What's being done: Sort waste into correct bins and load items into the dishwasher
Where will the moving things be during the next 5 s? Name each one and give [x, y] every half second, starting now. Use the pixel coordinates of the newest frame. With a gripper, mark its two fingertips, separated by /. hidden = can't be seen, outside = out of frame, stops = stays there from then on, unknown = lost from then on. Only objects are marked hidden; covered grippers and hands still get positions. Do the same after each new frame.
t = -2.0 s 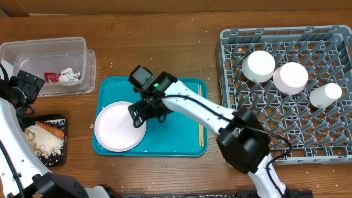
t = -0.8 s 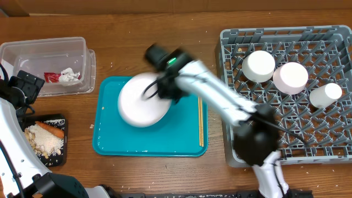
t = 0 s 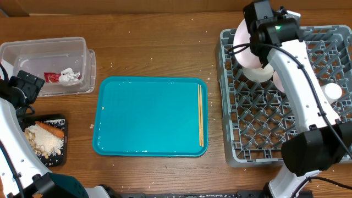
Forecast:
pink plate: [250, 43] [245, 48] [244, 48] [243, 48] [243, 48] [243, 49] [245, 56] [245, 56] [244, 56] [240, 53] [237, 50]
robot's right gripper: [281, 51]/[281, 51] [271, 55]/[271, 55] [272, 53]/[272, 53] [258, 61]/[258, 61] [281, 54]/[281, 54] [270, 58]/[270, 58] [250, 58]/[268, 60] [254, 38]/[279, 47] [263, 46]/[281, 57] [247, 46]/[258, 55] [243, 47]/[257, 53]

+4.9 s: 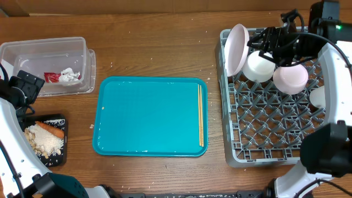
wooden chopstick: [199, 115] [199, 115] [199, 115] [199, 115] [199, 115] [198, 115] [196, 115] [198, 114] [218, 98] [245, 95] [248, 108]
robot's right gripper: [247, 46]/[258, 54] [197, 74]/[218, 73] [184, 103]/[201, 102] [183, 106]/[201, 106] [184, 109]/[202, 108] [183, 110]/[201, 109] [194, 111]/[198, 111] [198, 110]/[198, 110] [209, 89]/[209, 89] [254, 85]/[255, 85] [249, 104]/[249, 104]

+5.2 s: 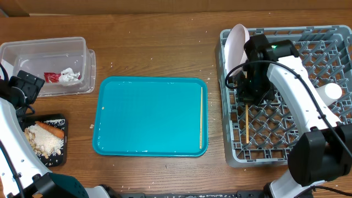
wooden chopstick: [246, 111] [237, 113] [238, 119] [231, 121] stops
wooden chopstick: [201, 118] [201, 118] [201, 118] [201, 118] [201, 118] [201, 118] [201, 118] [200, 118] [199, 118] [201, 117] [220, 110]
robot's right gripper: [247, 103]/[247, 103] [236, 105]/[236, 105] [237, 111]/[237, 111] [233, 113]/[243, 112] [219, 99]/[235, 97] [187, 107]/[212, 104] [186, 109]/[207, 107] [187, 109]/[204, 109] [189, 109]/[205, 109] [197, 111]/[197, 111] [205, 99]/[206, 99]

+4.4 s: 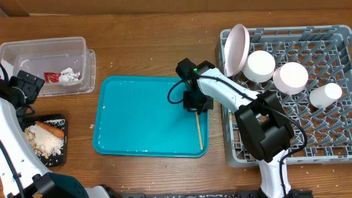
wooden chopstick: [197, 119] [216, 111] [235, 104] [245, 105] [242, 113] [241, 119] [240, 126] stops
robot's right gripper: [195, 111]/[199, 111] [200, 104]/[200, 104] [239, 90]/[239, 90] [245, 93]/[245, 93] [241, 100]/[241, 100] [233, 103]/[250, 102] [245, 96]/[264, 98] [263, 114]/[290, 123] [260, 118]/[286, 134] [251, 112]/[278, 121] [238, 111]/[263, 104]

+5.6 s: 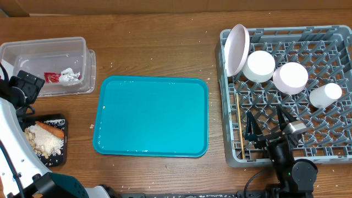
robot's left gripper: [25, 114]/[39, 85] [25, 114]/[39, 85] [25, 114]/[39, 85] [25, 114]/[39, 85] [25, 114]/[39, 86] [36, 112]/[56, 85] [90, 100]/[117, 92] [95, 114]/[121, 110] [100, 119]/[128, 118] [98, 116]/[127, 116] [97, 115]/[127, 117]
robot's right gripper: [249, 111]/[276, 104] [262, 109]/[289, 110] [268, 108]/[295, 111] stops

